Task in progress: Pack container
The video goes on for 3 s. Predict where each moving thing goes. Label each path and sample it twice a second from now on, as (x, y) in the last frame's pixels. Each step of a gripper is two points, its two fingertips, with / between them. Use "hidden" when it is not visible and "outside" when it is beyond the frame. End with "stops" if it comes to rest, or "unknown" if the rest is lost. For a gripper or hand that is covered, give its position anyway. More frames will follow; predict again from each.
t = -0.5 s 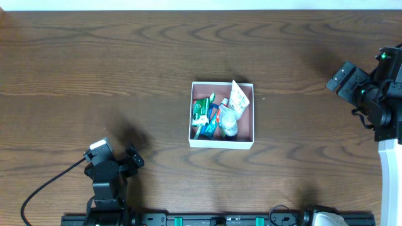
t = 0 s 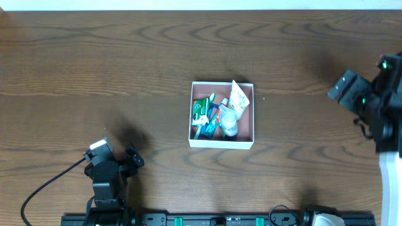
robot's right gripper: (338, 81)/(372, 101) (323, 124)/(355, 138) (311, 141)/(341, 154) stops

